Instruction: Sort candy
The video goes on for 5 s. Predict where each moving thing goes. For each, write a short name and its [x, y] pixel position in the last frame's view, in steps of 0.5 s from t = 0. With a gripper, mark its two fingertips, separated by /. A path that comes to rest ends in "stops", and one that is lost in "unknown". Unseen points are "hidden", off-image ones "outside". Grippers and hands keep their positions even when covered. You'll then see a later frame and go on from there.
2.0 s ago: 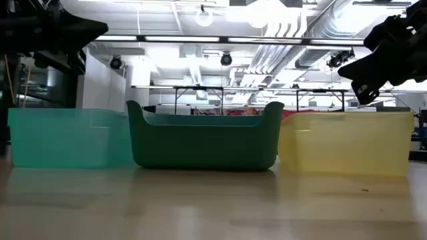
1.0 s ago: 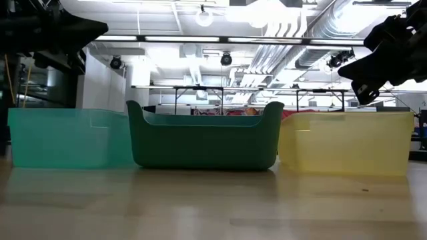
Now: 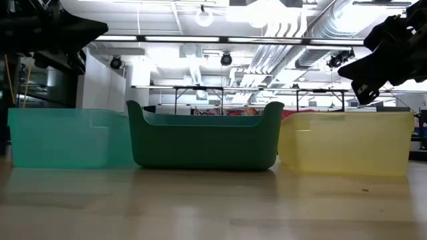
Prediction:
yellow candy packet: hidden hidden hidden hidden hidden hidden hidden [133, 40] [99, 40] [102, 67] [84, 134]
robot's left gripper: [107, 28]/[107, 28] [106, 16]/[106, 16] [131, 19]/[131, 14] [112, 92]/[123, 89] [105, 125]/[114, 125] [111, 143]/[115, 145] [114, 140]/[114, 140] [131, 60]/[131, 60] [88, 33]/[88, 33] [100, 73]/[99, 72] [120, 61]/[110, 48]

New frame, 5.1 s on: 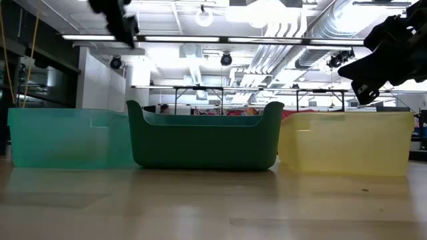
robot's left gripper: [135, 47]/[129, 33] [158, 10]/outside [163, 6]/outside [157, 8]/outside [157, 8]/outside [157, 11]/outside outside outside outside outside outside
robot's right gripper: [338, 74]/[338, 74] [342, 5]/[341, 5] [317, 73]/[317, 73] [329, 130]/[344, 129] [326, 149]/[342, 148] [326, 138]/[327, 138] [275, 11]/[275, 11] outside outside stops

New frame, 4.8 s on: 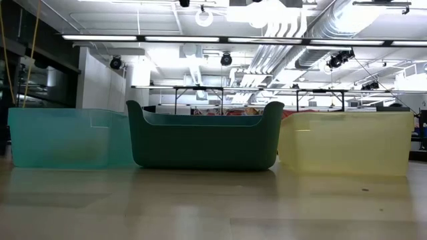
yellow candy packet: hidden hidden [145, 17] [114, 72] [71, 155] stops
yellow candy packet: hidden hidden hidden hidden hidden hidden hidden hidden hidden [139, 81] [185, 3]
robot's left gripper: outside outside outside [107, 72]/[107, 72] [98, 97]/[97, 90] [149, 49]/[154, 41] [95, 108]/[106, 111] [82, 129]/[91, 134] [83, 139]/[84, 139] [140, 74]/[140, 74] outside

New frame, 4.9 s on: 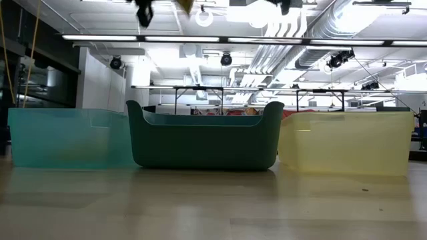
yellow candy packet: [185, 3] hidden [108, 60] [70, 126] [55, 153] stops
robot's left gripper: outside outside [103, 52]/[103, 52] [94, 98]/[92, 93] [148, 36]/[148, 19] [154, 51]/[157, 34] [153, 35]/[153, 18] [152, 35]/[153, 18] [151, 37]/[154, 21] [155, 26]/[158, 9] [156, 24]/[158, 8]
robot's right gripper: outside outside outside/[242, 0] outside/[245, 1] outside/[251, 4] [265, 29]/[277, 44] [324, 103]/[342, 99] [357, 150]/[379, 146] [376, 160]/[385, 158] [335, 116]/[336, 116] [265, 19]/[265, 20]

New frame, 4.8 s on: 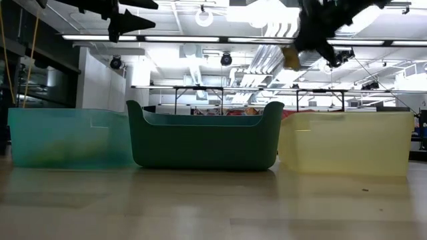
yellow candy packet: [290, 57] hidden hidden hidden hidden hidden [142, 1] [105, 81] [79, 149] stops
robot's left gripper: [155, 25]/[158, 9] [157, 19]/[159, 2] [168, 7]/outside outside outside outside [142, 4]/[142, 4] [95, 92]/[95, 91] [112, 80]/[106, 67] [130, 71]/[136, 66] [96, 115]/[115, 114]
robot's right gripper: [284, 53]/[284, 53] outside outside outside outside outside outside outside stops

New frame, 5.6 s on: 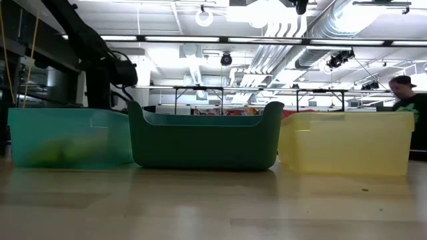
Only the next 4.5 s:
yellow candy packet: hidden hidden hidden [145, 56] hidden hidden [105, 87] [88, 121] [85, 141] [85, 141]
robot's left gripper: [93, 138]/[110, 140] [97, 142]/[105, 144] [107, 126]/[107, 126] [143, 49]/[143, 49] outside outside [100, 75]/[100, 75] [93, 96]/[92, 88] outside outside

